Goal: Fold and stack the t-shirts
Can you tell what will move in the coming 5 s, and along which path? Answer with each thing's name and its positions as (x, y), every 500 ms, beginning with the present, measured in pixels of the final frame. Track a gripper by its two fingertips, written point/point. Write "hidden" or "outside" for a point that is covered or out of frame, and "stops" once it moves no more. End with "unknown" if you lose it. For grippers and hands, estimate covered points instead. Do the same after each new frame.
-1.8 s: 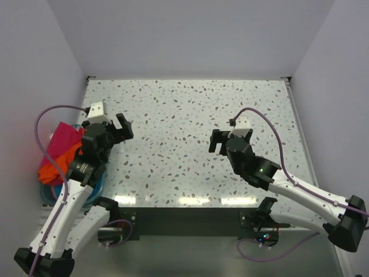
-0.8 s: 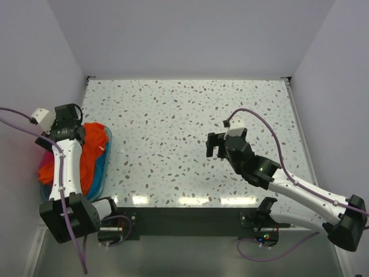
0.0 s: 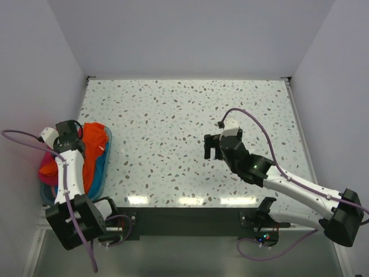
orange t-shirt: (80, 159) (88, 131) (160, 93) (182, 124) (184, 129) (185, 128) (186, 127) (190, 128) (194, 129) (195, 130) (193, 127)
robot's left gripper: (72, 159)/(72, 159) (67, 97)/(67, 97) (147, 44)/(147, 44) (153, 70)/(158, 69) (136, 118)/(147, 111) (143, 111)/(152, 107) (148, 116)/(158, 112) (160, 109)/(170, 108) (162, 116)/(170, 116) (165, 125)/(167, 126) (153, 105)/(153, 105)
robot's right gripper: (205, 145)/(225, 141) (199, 127)/(220, 124) (204, 107)/(227, 105) (209, 108)/(232, 108) (195, 141)/(212, 139) (163, 156)/(175, 152) (173, 155)/(173, 155) (205, 144)/(205, 144) (215, 149)/(215, 149) (216, 150)/(216, 150) (227, 141)/(227, 141)

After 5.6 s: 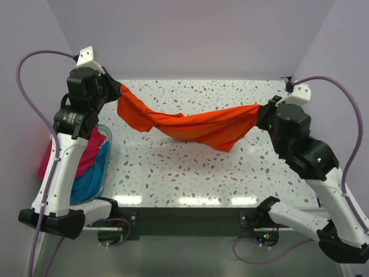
orange t-shirt: (191, 123) (214, 104) (182, 70) (190, 118) (190, 119) (190, 119) (190, 119) (190, 120) (190, 120) (190, 120) (185, 115)
robot's left gripper: (119, 83)/(119, 83) (132, 51)/(132, 51) (120, 59)/(120, 59) (133, 131)/(140, 123) (134, 150)/(142, 145) (137, 151)/(145, 146) (145, 145)/(145, 145) (140, 147)/(140, 147) (140, 154)/(140, 154) (140, 150)/(140, 150) (132, 131)/(132, 131)
robot's right gripper: (260, 106)/(260, 106) (259, 47)/(259, 47) (268, 56)/(268, 56) (244, 125)/(249, 127) (245, 131)/(257, 136) (245, 136)/(256, 140) (245, 134)/(255, 139) (246, 137)/(255, 140) (243, 133)/(248, 135) (242, 132)/(244, 133) (255, 120)/(255, 120)

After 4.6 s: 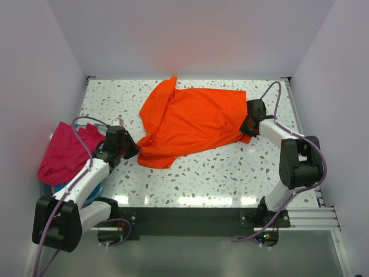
orange t-shirt: (190, 120) (183, 114) (191, 118) (189, 98) (178, 40) (184, 83) (189, 125) stops
robot's left gripper: (140, 148)/(140, 148) (126, 118)/(126, 118) (97, 67)/(97, 67) (130, 28)/(130, 28) (111, 13)/(111, 13) (139, 133)/(139, 133) (139, 155)/(139, 155) (139, 136)/(139, 136) (140, 132)/(140, 132) (136, 128)/(143, 120) (126, 144)/(132, 138)
robot's right gripper: (244, 132)/(244, 132) (262, 114)/(262, 114) (307, 68)/(307, 68) (261, 48)/(261, 48) (270, 29)/(270, 29) (251, 134)/(251, 134) (255, 151)/(255, 151) (253, 140)/(253, 140) (252, 139)/(252, 139) (247, 124)/(256, 128) (192, 143)/(200, 142)

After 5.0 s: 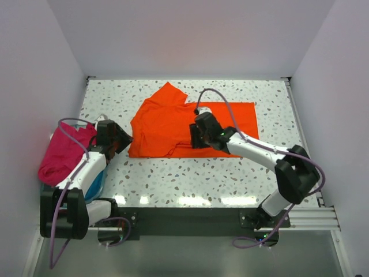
robot's left gripper: (126, 144)/(132, 138) (126, 154)/(131, 149) (127, 154)/(132, 150) (128, 152)/(132, 149) (129, 151)/(131, 149) (131, 152)/(133, 150) (131, 152)/(133, 150) (129, 152)/(134, 148) (125, 153)/(130, 148) stops
robot's right gripper: (191, 143)/(199, 142) (165, 155)/(173, 151) (168, 153)/(169, 152) (168, 142)/(168, 142) (152, 153)/(155, 151) (138, 158)/(144, 152) (141, 153)/(142, 152) (139, 154)/(144, 150) (140, 155)/(144, 152) (142, 153)/(142, 153) (145, 138)/(145, 137)

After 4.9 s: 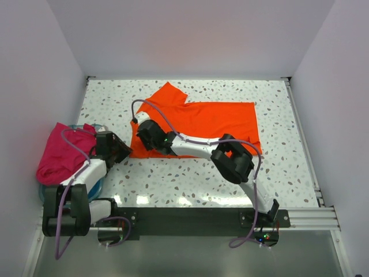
robot's right gripper: (145, 140)/(145, 140) (144, 120)/(145, 120) (151, 122)/(161, 115) (161, 123)/(168, 118) (157, 135)/(162, 131) (160, 137)/(164, 133) (163, 135)/(164, 135) (166, 123)/(166, 123) (171, 122)/(176, 120) (211, 118)/(227, 118) (250, 149)/(253, 151)

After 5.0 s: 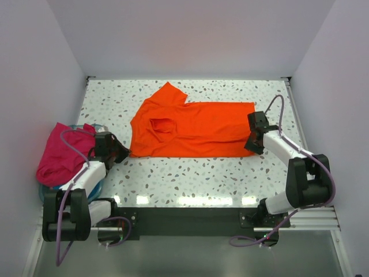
orange t-shirt: (190, 127) (190, 127) (190, 127) (190, 127) (190, 127) (192, 129) (195, 136) (195, 139) stops
robot's left gripper: (130, 151)/(130, 151) (131, 154)/(131, 154) (131, 153)/(131, 153) (131, 152)/(131, 152) (130, 152)/(130, 152) (130, 156)/(130, 156) (126, 160)/(127, 158) (127, 123)/(134, 118) (153, 91)/(163, 91) (166, 93)/(176, 96) (172, 93)/(173, 93)
robot's right gripper: (249, 150)/(254, 152) (250, 141)/(250, 141) (254, 129)/(255, 130) (256, 142)/(267, 149) (252, 152)/(262, 159) (262, 153)/(262, 153) (268, 153)/(276, 161) (257, 127)/(269, 135) (250, 103)/(261, 110) (249, 101)/(260, 107) (253, 104)/(262, 108)

